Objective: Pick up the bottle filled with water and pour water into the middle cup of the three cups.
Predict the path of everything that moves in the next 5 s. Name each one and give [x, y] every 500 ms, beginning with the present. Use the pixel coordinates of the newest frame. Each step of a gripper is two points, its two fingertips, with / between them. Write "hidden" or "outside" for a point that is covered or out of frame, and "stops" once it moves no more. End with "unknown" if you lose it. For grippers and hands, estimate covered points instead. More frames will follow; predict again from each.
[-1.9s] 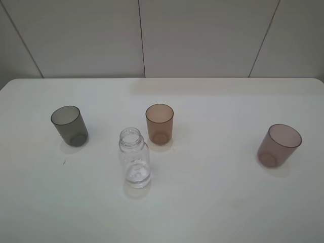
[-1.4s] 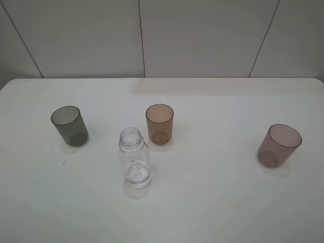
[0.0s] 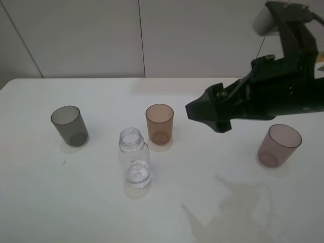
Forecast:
black robot gripper: [186, 107]/[188, 105] [164, 170]/[199, 128] [155, 173]/[191, 130] [136, 176]/[171, 137] [135, 160]/[169, 122] [145, 172]/[171, 131] [142, 178]/[165, 137] [134, 174]/[157, 134] [127, 174]/[150, 136] [123, 175]/[145, 140] [122, 172]/[143, 142]

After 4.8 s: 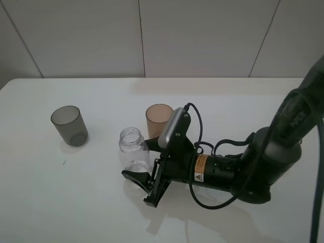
clear plastic bottle: [135, 158] [136, 157] [137, 150] [138, 143] [139, 136] [163, 114] [181, 104] [209, 83] [217, 69] [208, 74] [198, 81]
black robot gripper: [121, 173]/[143, 141] [123, 171]/[143, 143] [124, 165]/[144, 138] [125, 158]/[144, 133] [126, 152]/[144, 129] [146, 128]/[168, 107] [165, 118]/[186, 96] [192, 94]/[214, 77] [201, 78]/[223, 64] [194, 85]/[213, 69] [184, 93]/[202, 74]

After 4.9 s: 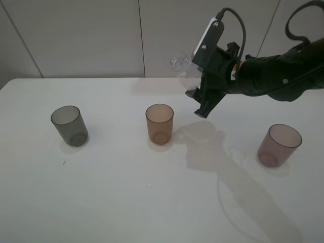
clear plastic bottle: [199, 80] [193, 84] [192, 85] [192, 82] [195, 78] [196, 76] [196, 74] [195, 74] [194, 79] [193, 81] [191, 80]
black robot gripper: [185, 93]/[204, 74] [180, 98]/[197, 75] [178, 100]/[195, 74] [179, 96]/[192, 70] [182, 92]/[193, 65] [184, 91]/[191, 62] [186, 89]/[190, 60] [185, 89]/[186, 59] [185, 94]/[185, 63] [185, 96]/[184, 65] [185, 96]/[179, 67]

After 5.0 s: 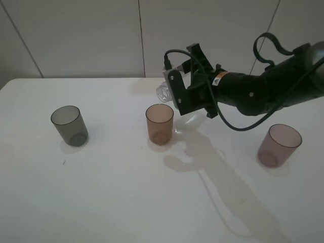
clear plastic bottle: [191, 80] [191, 78] [192, 78] [192, 77] [192, 76] [191, 73] [190, 72] [188, 71] [187, 69] [187, 67] [186, 67]
black robot gripper: [185, 96]/[179, 67] [184, 94]/[177, 65] [186, 94]/[178, 64] [187, 92]/[179, 63] [187, 91]/[178, 61] [187, 89]/[178, 58] [188, 87]/[178, 58] [187, 86]/[176, 56] [187, 84]/[175, 54] stops

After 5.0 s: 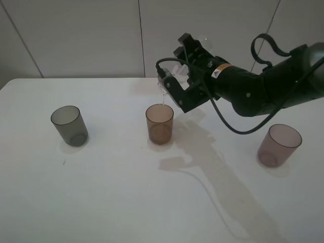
clear plastic bottle: [186, 67] [183, 68] [180, 69] [181, 73] [184, 74] [189, 75] [186, 72] [189, 84] [191, 107] [184, 119] [177, 116]
black robot gripper: [186, 82]/[174, 52] [185, 83]/[170, 55] [184, 82]/[167, 57] [185, 86]/[168, 61] [185, 88]/[171, 62] [180, 92]/[178, 61] [175, 86]/[189, 63] [175, 98]/[195, 75] [177, 121]/[197, 98] [171, 131]/[190, 107] [163, 129]/[184, 106]

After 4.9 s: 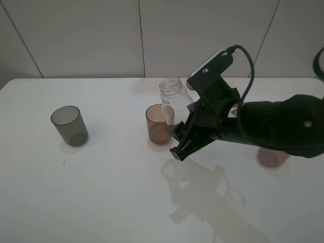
clear plastic bottle: [180, 115] [160, 124] [135, 143] [129, 156] [134, 161] [136, 163] stops
black robot gripper: [166, 128]/[187, 106] [146, 136]/[165, 109] [120, 156]/[139, 126] [116, 169]/[134, 140] [117, 178]/[141, 143] [114, 179]/[141, 136] [104, 158]/[129, 112] [117, 108]/[153, 72] [190, 93]/[215, 67] [277, 88]/[283, 72] outside

